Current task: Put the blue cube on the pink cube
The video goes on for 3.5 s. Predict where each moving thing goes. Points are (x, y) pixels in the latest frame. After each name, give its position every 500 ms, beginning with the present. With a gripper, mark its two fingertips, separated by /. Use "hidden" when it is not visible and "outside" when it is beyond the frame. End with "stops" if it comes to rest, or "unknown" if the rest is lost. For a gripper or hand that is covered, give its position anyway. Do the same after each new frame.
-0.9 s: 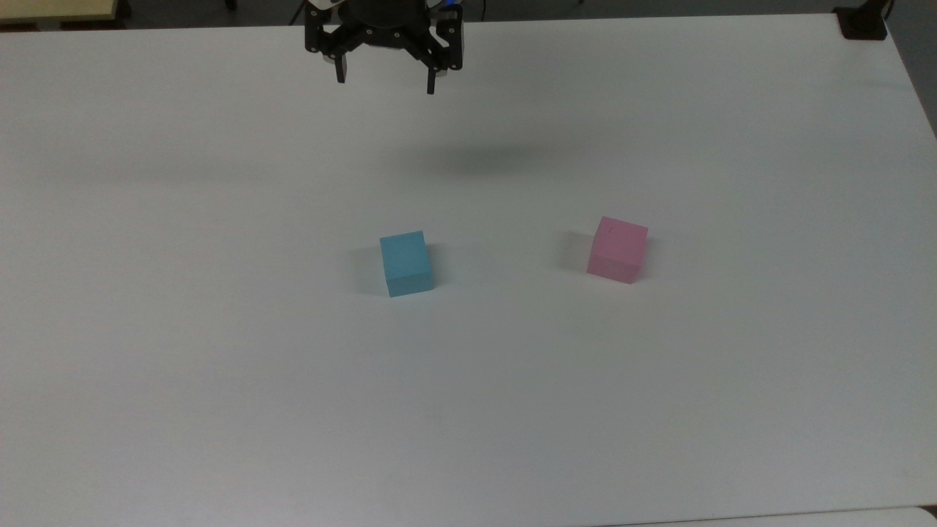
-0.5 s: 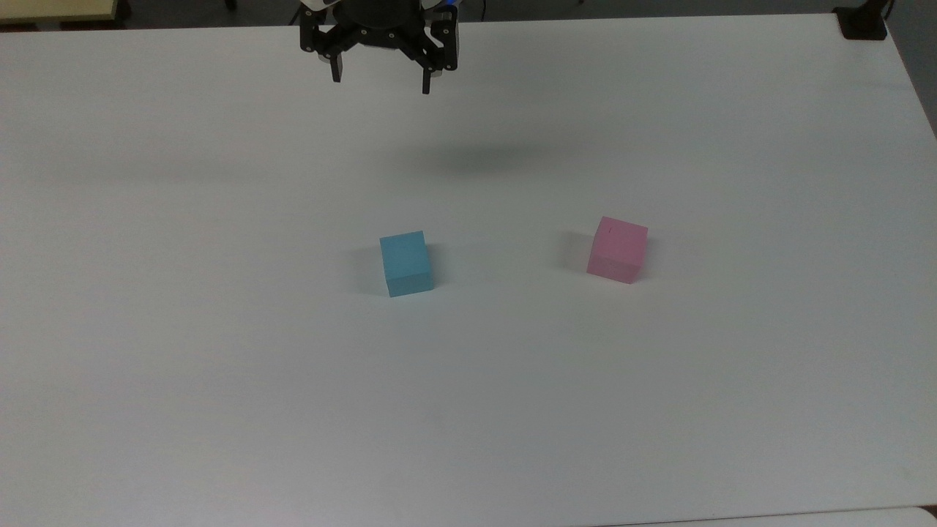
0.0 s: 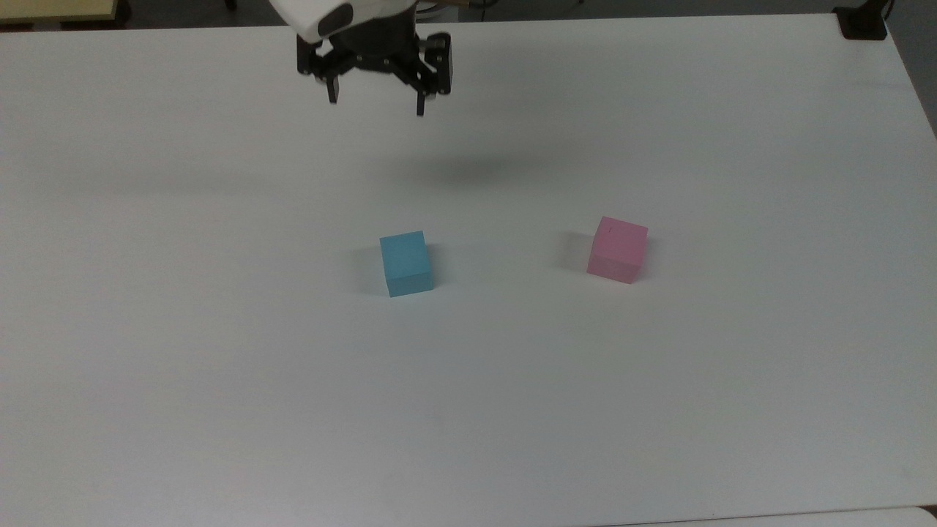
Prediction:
blue cube: (407, 263) (407, 263) (411, 263) (431, 262) (561, 223) (645, 221) (644, 231) (644, 233)
gripper: (340, 95)/(419, 107) (365, 213)/(435, 216) (378, 239)/(441, 231) (408, 257)/(447, 254) (538, 219)/(580, 219) (630, 216)/(670, 218) (619, 222)/(672, 225) (580, 198)/(653, 203)

